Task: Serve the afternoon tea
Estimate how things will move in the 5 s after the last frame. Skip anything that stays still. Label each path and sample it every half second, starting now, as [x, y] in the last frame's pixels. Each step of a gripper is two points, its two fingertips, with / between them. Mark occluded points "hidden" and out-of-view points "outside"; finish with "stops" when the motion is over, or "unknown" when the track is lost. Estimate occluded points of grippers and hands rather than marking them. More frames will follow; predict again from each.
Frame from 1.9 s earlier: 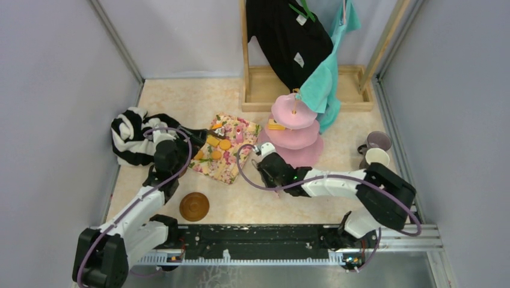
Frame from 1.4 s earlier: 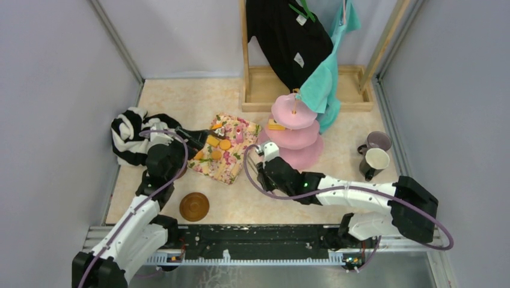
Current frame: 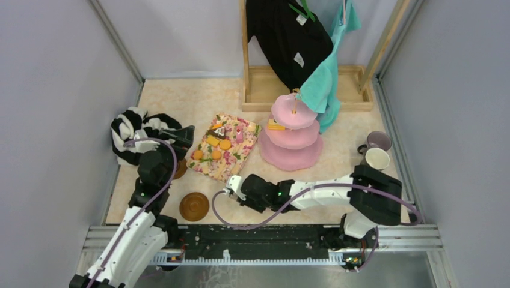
pink-tipped metal tongs: [242, 197] [237, 197] [241, 194] hidden hidden [249, 197] [249, 197] [249, 197] [249, 194] [253, 189] [255, 185]
robot's right gripper: [250, 204]/[252, 200] [243, 203]/[247, 191] [243, 194]/[250, 177] [240, 184]/[242, 182] [233, 184]/[240, 183] [237, 185]/[247, 187] [238, 188]/[246, 192] [243, 187]/[251, 191] [244, 184]/[252, 188] [249, 181]/[255, 184] [253, 182]/[256, 182]

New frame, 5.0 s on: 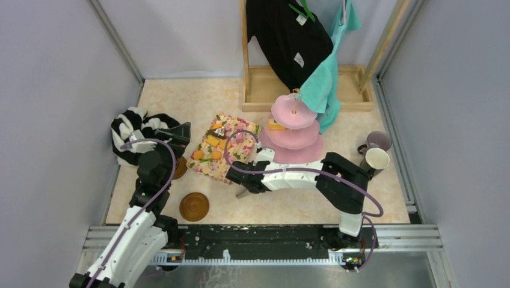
pink-tipped metal tongs: [255, 185] [258, 196] [250, 200] stops
robot's right gripper: [254, 182]/[256, 183] [255, 194]/[256, 194] [248, 197]/[248, 196] [250, 194]/[254, 191] [248, 195]/[259, 186] [246, 187]/[258, 180] [244, 206]/[259, 195] [242, 209]/[257, 198] [243, 207]/[256, 198] [243, 204]/[253, 198] [252, 202]/[255, 200]

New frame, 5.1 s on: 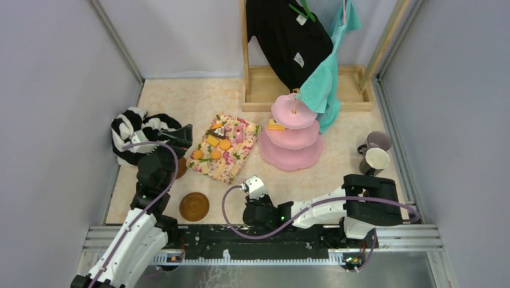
pink-tipped metal tongs: [249, 197] [248, 175] [246, 157] [245, 154] [244, 154] [244, 153] [243, 152] stops
robot's right gripper: [254, 202]/[257, 200] [251, 182]/[253, 181] [242, 159]/[245, 158] [244, 162]/[249, 161] [244, 163]/[250, 161] [243, 161]/[249, 160] [242, 158]/[248, 157] [241, 157]/[248, 156] [240, 155]/[247, 153] stops

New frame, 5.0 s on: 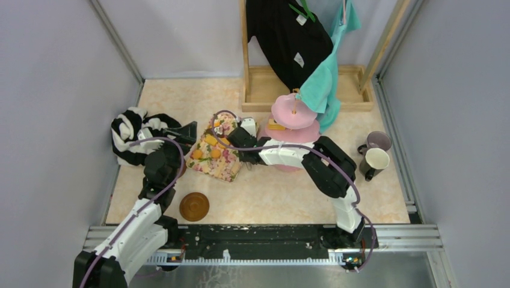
pink-tipped metal tongs: [243, 148] [245, 150] [249, 161] [266, 177] [298, 179] [313, 169] [315, 160] [312, 154] [310, 147] [308, 143] [308, 141]
pink cake slice: hidden hidden [240, 142] [257, 154] [293, 152] [311, 144] hidden hidden hidden hidden hidden
robot's left gripper: [186, 133]/[195, 122] [185, 132]/[194, 122] [184, 132]/[194, 121] [184, 131]/[194, 120] [188, 131]/[198, 120] [191, 128]/[200, 117] [192, 125]/[201, 115] [192, 122]/[200, 112] stops
robot's right gripper: [244, 154]/[248, 154] [246, 156]/[250, 155] [246, 168]/[250, 166] [268, 186]/[272, 185] [296, 187]/[301, 186] [312, 176]/[317, 177] [313, 166]/[317, 166] [309, 159]/[314, 159] [308, 154]/[313, 154] [308, 148]/[312, 148] [307, 145]/[311, 144]

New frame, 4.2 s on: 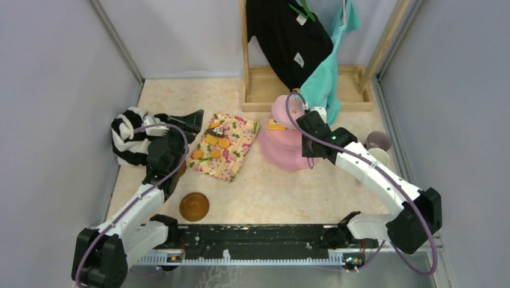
pink-tipped metal tongs: [308, 144] [308, 142] [308, 140] [308, 138] [308, 138] [310, 137] [311, 137] [312, 138] [313, 139] [306, 143] [292, 148]
robot's left gripper: [194, 120]/[202, 110] [194, 120]/[202, 110] [194, 120]/[203, 110] [194, 120]/[202, 109] [194, 120]/[202, 109] [194, 120]/[203, 109] [194, 120]/[203, 110] [194, 120]/[203, 110] [194, 120]/[202, 110] [191, 124]/[200, 113] [187, 130]/[197, 118]
robot's right gripper: [307, 150]/[311, 150] [307, 145]/[311, 145] [307, 145]/[313, 144] [305, 145]/[313, 145] [305, 145]/[313, 145] [306, 145]/[314, 145] [306, 146]/[314, 146] [307, 146]/[314, 146] [309, 148]/[315, 148] [303, 151]/[308, 150] [278, 155]/[282, 153]

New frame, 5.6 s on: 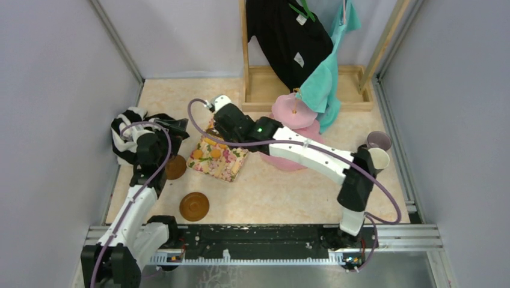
robot's left gripper: [180, 136]/[186, 119] [182, 140]/[183, 123] [181, 139]/[181, 122] [182, 139]/[182, 122] [183, 139]/[182, 122] [184, 139]/[183, 121] [184, 139]/[183, 122] [183, 139]/[183, 122] [182, 140]/[183, 123] [182, 138]/[183, 122] [192, 133]/[194, 117]
robot's right gripper: [229, 138]/[234, 134] [218, 125]/[222, 121] [217, 131]/[222, 126] [216, 134]/[221, 129] [217, 134]/[221, 129] [221, 133]/[224, 128] [224, 135]/[226, 132] [223, 126]/[226, 123] [229, 133]/[231, 130] [248, 145]/[251, 142] [272, 150]/[275, 147]

